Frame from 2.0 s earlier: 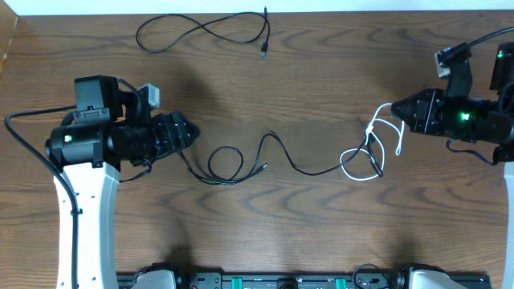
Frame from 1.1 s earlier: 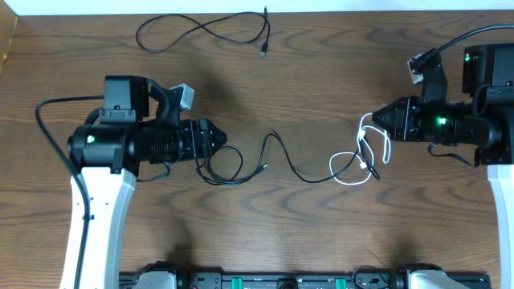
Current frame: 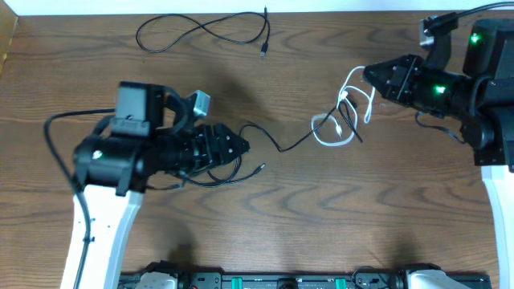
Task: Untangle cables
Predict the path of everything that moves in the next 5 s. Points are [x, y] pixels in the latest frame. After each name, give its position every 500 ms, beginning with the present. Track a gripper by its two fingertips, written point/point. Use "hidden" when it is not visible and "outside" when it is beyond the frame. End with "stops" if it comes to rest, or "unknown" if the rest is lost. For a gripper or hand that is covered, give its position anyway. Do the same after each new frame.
white cable: [345, 108] [329, 128] [325, 120] [327, 124] [327, 123] [327, 121] [328, 117] [353, 118] [385, 121] [411, 128] [396, 123]
long black cable: [245, 153] [239, 156] [239, 154] [239, 156] [239, 155] [237, 155] [232, 155] [232, 156] [233, 157] [241, 164] [246, 169]
robot's left gripper: [228, 154]/[249, 146] [263, 148]/[282, 131] [261, 136]/[285, 141] [292, 138]/[309, 152] [295, 140]/[308, 152] [299, 142]/[306, 148] [286, 142]/[288, 143] [220, 129]/[221, 128] [264, 146]/[265, 146] [273, 157]/[298, 169] [299, 151]/[322, 152]
robot's right gripper: [364, 71]/[364, 71] [331, 80]/[331, 80] [331, 81]/[331, 81] [331, 82]/[331, 82] [331, 82]/[331, 82] [331, 82]/[331, 82] [355, 88]/[355, 88] [475, 79]/[475, 79] [456, 75]/[456, 75] [451, 74]/[451, 74] [425, 78]/[425, 78]

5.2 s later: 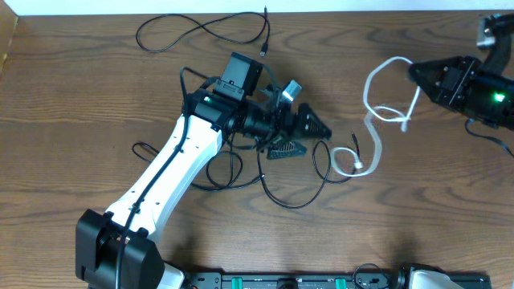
white cable: [379, 116] [345, 110] [333, 103] [328, 104] [328, 105] [328, 106] [327, 107] [326, 108] [324, 108] [322, 108] [320, 108]
robot's left gripper: [308, 150]/[331, 134] [314, 141]/[330, 105] [319, 133]/[332, 95] [307, 116]/[316, 79] [318, 117]/[325, 94] [321, 112]/[324, 101] [321, 112]/[324, 101] [321, 105]/[321, 103] [316, 97]/[316, 96] [332, 80]/[332, 79] [339, 62]/[339, 61]
robot's right gripper: [409, 68]/[409, 68] [366, 55]/[366, 55] [351, 50]/[351, 50] [348, 51]/[348, 51] [346, 53]/[346, 53] [345, 54]/[345, 54] [344, 58]/[344, 58] [344, 59]/[344, 59] [337, 67]/[350, 59] [349, 85]/[388, 88] [370, 93]/[416, 100]

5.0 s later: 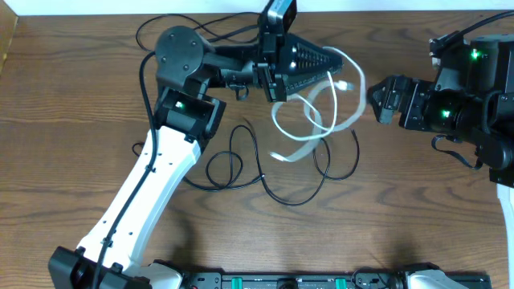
white cable: [320, 108] [281, 78] [241, 70] [198, 82] [159, 63] [191, 56] [233, 50] [190, 64] [172, 70] [162, 72] [161, 72]
robot's left gripper: [339, 62]/[339, 61] [293, 16]/[292, 15] [239, 1]/outside [196, 44]/[197, 43] [156, 2]/[157, 1] [194, 9]/[195, 9] [227, 10]/[228, 9] [191, 34]/[192, 33] [140, 65]/[141, 63] [125, 79]/[142, 56] [102, 50]/[115, 19]
robot's right gripper: [370, 93]/[416, 100] [370, 97]/[417, 105] [371, 97]/[418, 105] [371, 92]/[418, 99] [364, 88]/[409, 96] [356, 92]/[399, 101] [355, 93]/[398, 101] [355, 96]/[399, 105] [356, 96]/[400, 105] [357, 94]/[400, 103] [351, 106]/[393, 115]

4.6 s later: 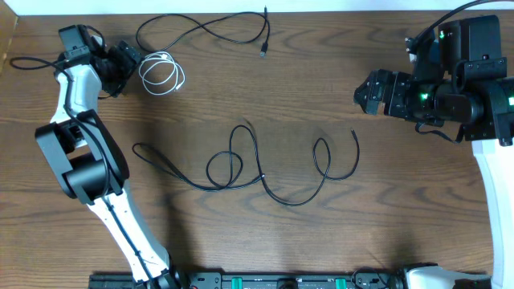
long black cable: [246, 169] [246, 169] [246, 169] [246, 169] [246, 169] [246, 169] [246, 169] [246, 168] [246, 168] [250, 162] [281, 129]
robot's left gripper: [125, 78]/[142, 55] [115, 60]/[129, 29] [195, 125]/[230, 115] [212, 138]/[240, 137] [220, 149]/[240, 148] [223, 135]/[242, 134] [221, 147]/[240, 146] [224, 144]/[240, 143] [230, 146]/[236, 145] [234, 136]/[235, 136] [266, 87]/[267, 87]
robot's right gripper: [357, 94]/[400, 103] [347, 107]/[387, 117] [329, 133]/[364, 145] [313, 145]/[348, 153] stops

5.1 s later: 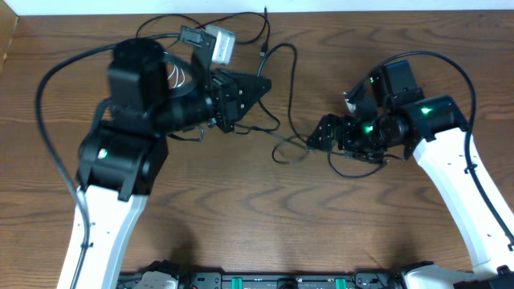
long black cable: [289, 122] [269, 149] [263, 119] [260, 115] [281, 120] [275, 138] [255, 141] [255, 134] [258, 129] [277, 130] [275, 128]
robot's left gripper: [269, 81]/[270, 82] [278, 83]/[278, 84] [265, 51]/[266, 51] [261, 39]/[262, 39] [240, 38]/[240, 37] [150, 77]/[151, 76] [145, 94]/[146, 93] [192, 71]/[192, 70] [257, 42]/[257, 41] [288, 44]/[288, 43] [289, 38]/[289, 37]
robot's right gripper: [308, 142]/[342, 152] [304, 147]/[329, 153] [277, 161]/[307, 156] [272, 153]/[281, 150] [341, 171]/[341, 171] [394, 169]/[394, 169] [376, 144]/[403, 156] [330, 139]/[368, 138] [284, 146]/[314, 124] [277, 136]/[304, 117] [278, 123]/[293, 114]

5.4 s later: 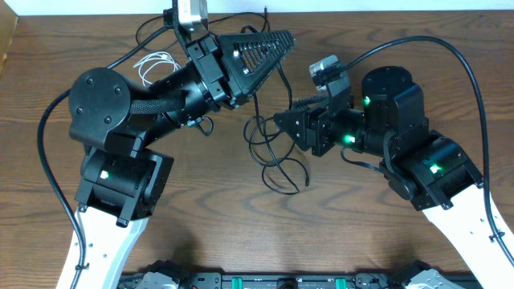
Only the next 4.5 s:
long black cable: [274, 127] [272, 131] [271, 135] [271, 148] [273, 141] [282, 130] [298, 128] [307, 132] [296, 138] [274, 146]
robot's left gripper: [289, 38]/[289, 37] [288, 37]/[288, 37] [256, 45]/[257, 44] [211, 84]/[223, 75] [196, 98]/[223, 86] [200, 98]/[223, 86] [173, 108]/[198, 94] [210, 111]/[234, 102] [236, 99]/[250, 84] [242, 90]/[249, 66]
robot's right gripper: [275, 116]/[291, 106] [281, 111]/[281, 111] [284, 118]/[284, 118] [292, 123]/[292, 123] [305, 111]/[305, 111] [315, 102]/[315, 102] [351, 116]/[351, 116] [346, 109]/[346, 109] [323, 111]/[323, 111] [291, 125]/[291, 125]

